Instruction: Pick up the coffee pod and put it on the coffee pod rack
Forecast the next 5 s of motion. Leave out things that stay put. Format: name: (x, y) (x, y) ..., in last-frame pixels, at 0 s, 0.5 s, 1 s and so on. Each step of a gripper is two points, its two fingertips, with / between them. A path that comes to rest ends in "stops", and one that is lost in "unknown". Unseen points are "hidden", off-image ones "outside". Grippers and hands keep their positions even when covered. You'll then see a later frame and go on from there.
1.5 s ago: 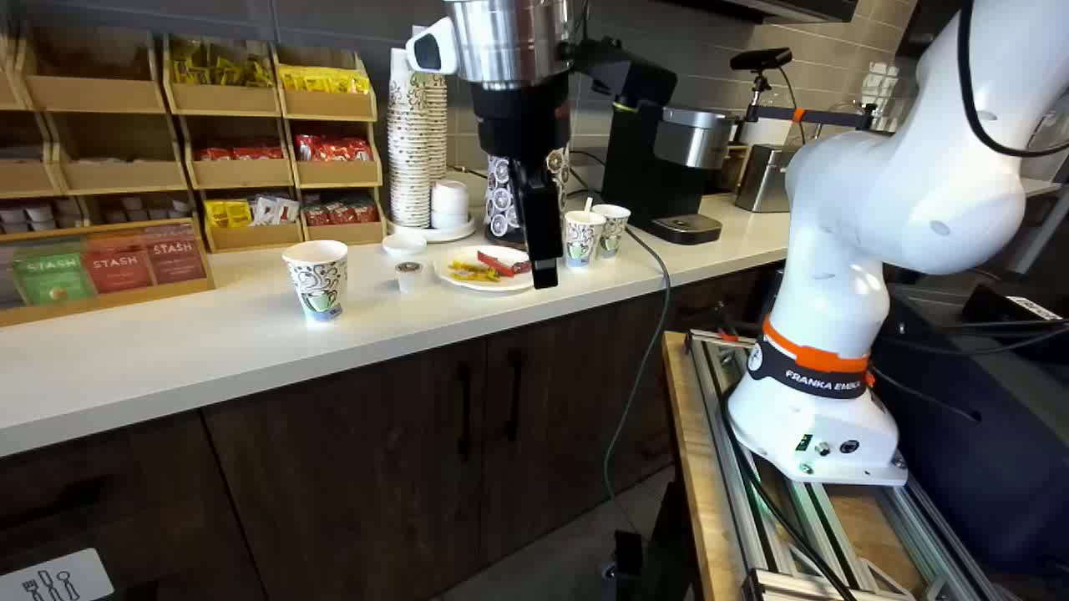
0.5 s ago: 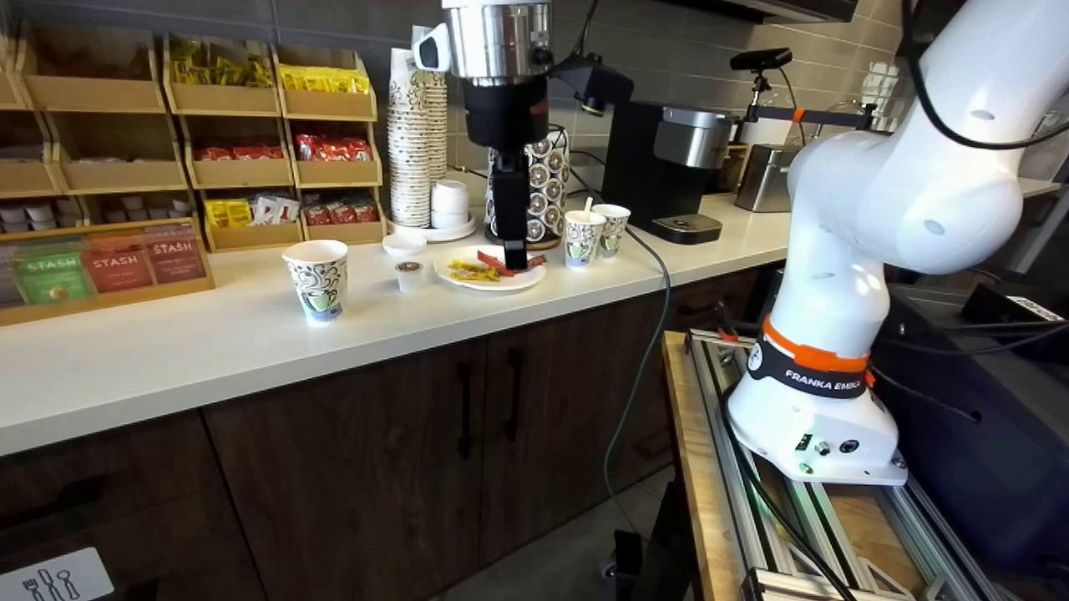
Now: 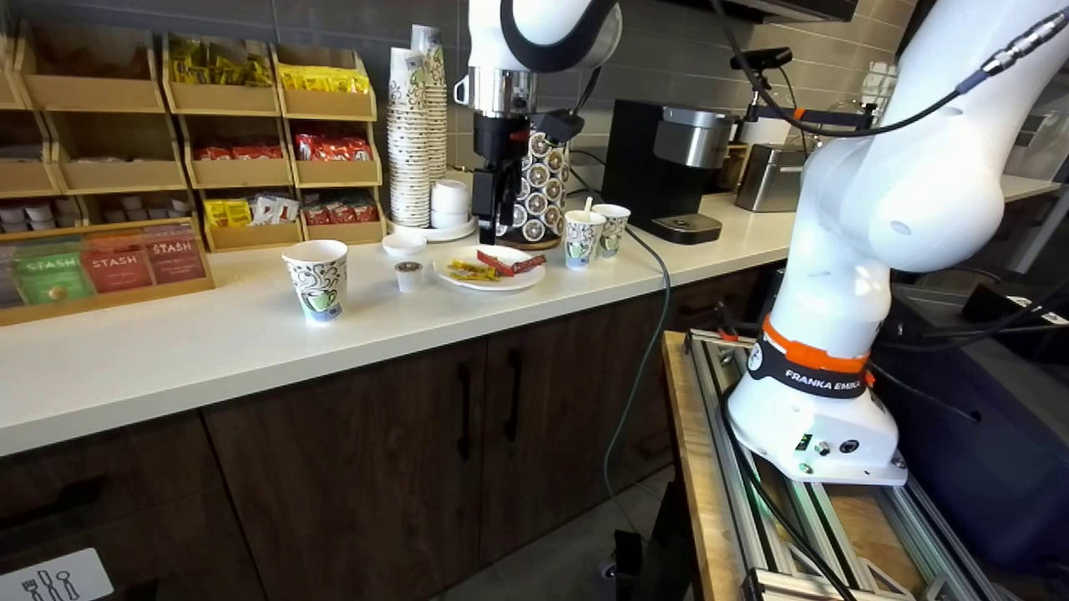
white coffee pod: (409, 275) (409, 275) (409, 275) (409, 275) (409, 275) (420, 265) (442, 244) (465, 222) (529, 207) (583, 147) (585, 146)
gripper: (505, 225)/(489, 244) (471, 228)/(447, 244) (425, 233)/(396, 250) (414, 255)/(386, 274) (424, 260)/(397, 278) (423, 263)/(407, 274) (458, 231)/(442, 240) (482, 213)/(466, 219) (541, 204)/(525, 205) (600, 145)/(589, 148) (598, 144)/(588, 147)

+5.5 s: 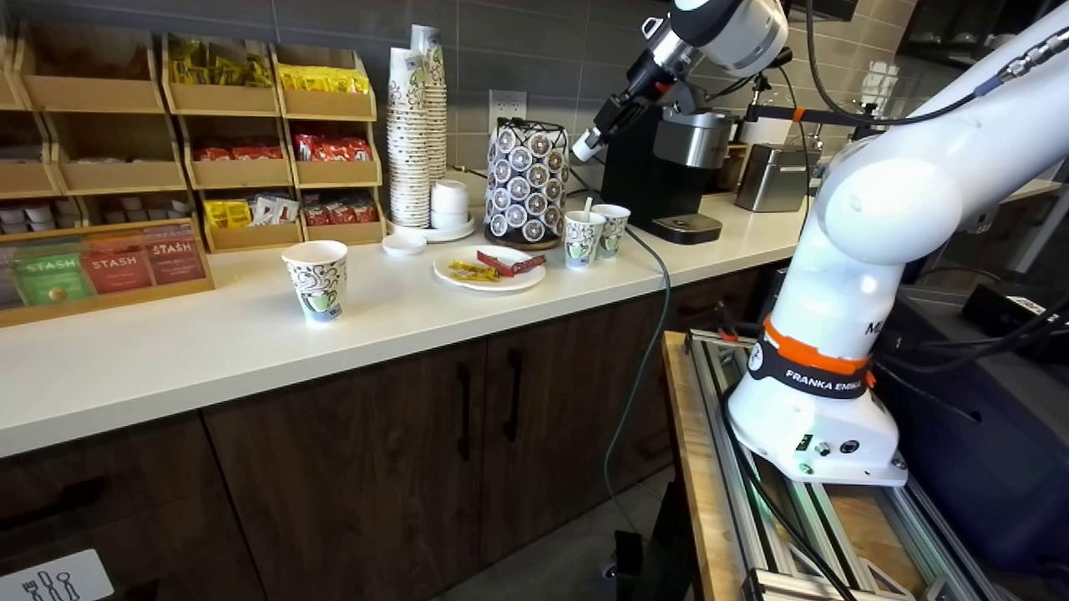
white coffee pod: (586, 145) (589, 143) (589, 147) (591, 144) (590, 140) (581, 139) (574, 142) (568, 142) (566, 142) (562, 140) (555, 140)
gripper: (598, 144)/(588, 147) (599, 142)/(590, 145) (594, 148)/(585, 152) (603, 145)/(593, 147) (599, 142)/(588, 143) (592, 142)/(580, 141) (586, 145)/(573, 143) (580, 146)/(567, 143) (580, 145)/(566, 142) (576, 147)/(562, 144) (563, 152)/(550, 149)

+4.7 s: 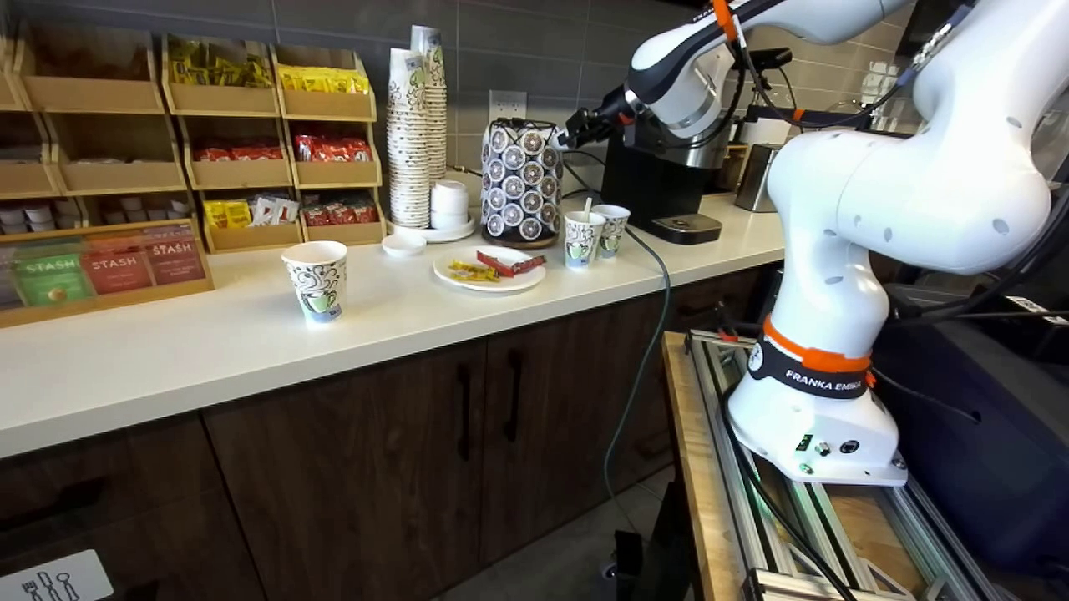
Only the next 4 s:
white coffee pod: (560, 139) (550, 142) (557, 191) (564, 243) stops
gripper: (571, 146)/(558, 143) (558, 152)/(545, 149) (561, 154)/(543, 151) (565, 169)/(544, 165) (573, 174)/(555, 169) (607, 160)/(590, 156) (629, 143)/(611, 140) (650, 138)/(631, 135) (678, 122)/(650, 117)

